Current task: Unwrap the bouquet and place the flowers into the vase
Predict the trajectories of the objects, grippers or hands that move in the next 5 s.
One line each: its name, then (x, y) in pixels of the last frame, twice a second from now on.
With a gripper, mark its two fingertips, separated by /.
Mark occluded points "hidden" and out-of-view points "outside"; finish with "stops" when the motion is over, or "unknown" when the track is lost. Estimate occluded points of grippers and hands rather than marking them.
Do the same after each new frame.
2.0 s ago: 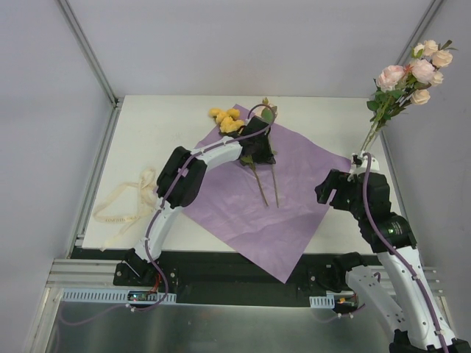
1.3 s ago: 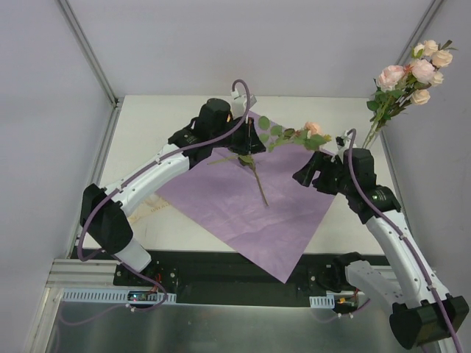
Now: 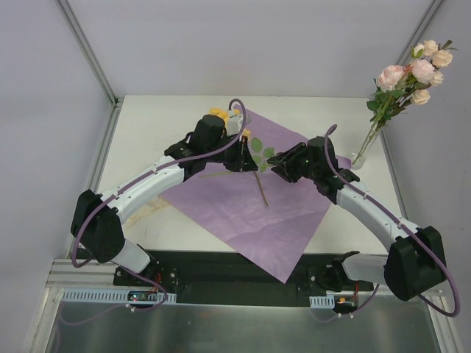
peach rose stem: (266, 160) (275, 148) (283, 136) (283, 134) (283, 133) (289, 136) (313, 129) (383, 104) (431, 68) (431, 58) (426, 60)
robot's left gripper: (257, 167)/(258, 167) (258, 169)/(262, 170) (259, 169)/(268, 173) (273, 182)/(274, 183) (269, 180)/(270, 181) (271, 186)/(271, 187) (268, 184)/(271, 188) (254, 165)/(270, 179) stops
robot's right gripper: (269, 160)/(273, 167) (272, 152)/(272, 152) (277, 145)/(277, 145) (275, 144)/(275, 144) (276, 151)/(283, 153) (276, 156)/(281, 158) (281, 156)/(281, 156) (362, 129)/(362, 129) (434, 88)/(434, 88) (422, 78)/(422, 78) (416, 80)/(416, 80)

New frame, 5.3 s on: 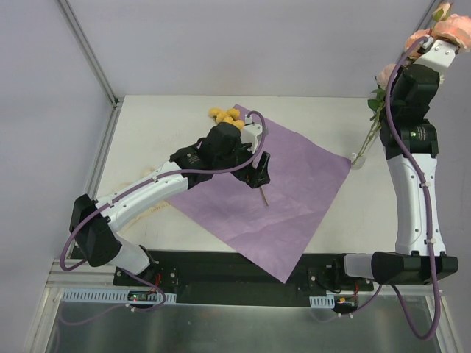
peach rose stem: (423, 63) (417, 70) (412, 78) (406, 86) (401, 93) (397, 99) (395, 101) stops
pale pink and cream roses: (405, 88) (406, 90) (407, 91) (409, 93) (414, 97) (418, 101) stops
robot's left gripper: (253, 167)/(270, 180) (254, 167)/(270, 180) (254, 168)/(270, 181) (254, 169)/(270, 181) (254, 169)/(271, 181) (254, 169)/(270, 181) (254, 169)/(271, 181) (255, 170)/(272, 182) (255, 194)/(271, 200) (261, 198)/(271, 197) (267, 202)/(273, 199)
robot's right gripper: (409, 85)/(409, 85) (404, 91)/(404, 91) (397, 98)/(397, 98) (389, 108)/(389, 109) (382, 119)/(383, 119) (381, 120)/(383, 121) (370, 125)/(388, 132) (349, 142)/(375, 150) (320, 173)/(346, 176) (324, 178)/(349, 183) (319, 178)/(344, 183)

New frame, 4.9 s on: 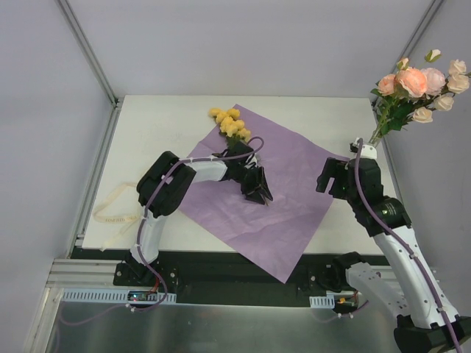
yellow flower stem: (240, 144) (239, 134) (253, 104) (281, 89) (307, 96) (328, 104) (412, 83) (390, 60) (395, 58) (395, 59) (388, 64)
robot's left gripper: (266, 202)/(273, 198) (267, 198)/(268, 197) (270, 173)/(271, 173) (273, 189)/(274, 190) (276, 201)/(277, 201) (273, 198)/(278, 205) (267, 183)/(282, 202) (265, 179)/(281, 198) stops
robot's right gripper: (320, 179)/(344, 184) (315, 178)/(339, 182) (297, 169)/(319, 171) (302, 132)/(321, 132) (292, 134)/(302, 132) (310, 139)/(310, 139) (387, 121)/(387, 121) (387, 81)/(388, 81) (393, 76)/(393, 76) (395, 78)/(395, 78) (386, 88)/(387, 87)

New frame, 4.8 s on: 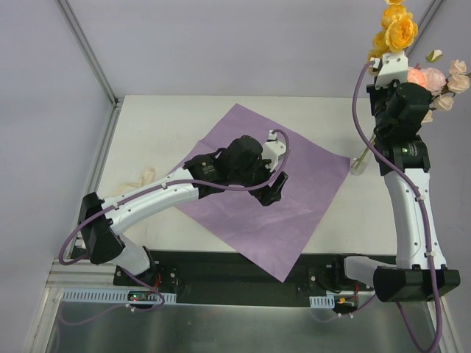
yellow flower stem: (389, 63) (388, 67) (388, 72) (384, 81) (380, 89) (376, 97) (377, 104) (373, 104) stops
pale pink and cream roses: (418, 103) (418, 103) (418, 107) (417, 113) (415, 113) (413, 116) (411, 120) stops
robot's left gripper: (265, 179)/(281, 198) (266, 181)/(281, 199) (266, 182)/(281, 200) (266, 182)/(281, 200) (266, 182)/(281, 200) (266, 182)/(281, 200) (266, 182)/(282, 200) (266, 182)/(282, 200) (266, 183)/(282, 200) (267, 183)/(282, 201) (255, 175)/(272, 194)
robot's right gripper: (387, 87)/(387, 87) (385, 88)/(386, 88) (381, 98)/(381, 98) (374, 110)/(375, 110) (368, 116)/(368, 116) (370, 119)/(370, 119) (372, 126)/(372, 126) (364, 131)/(376, 130) (361, 131)/(384, 133) (373, 134)/(401, 140) (328, 163)/(358, 166)

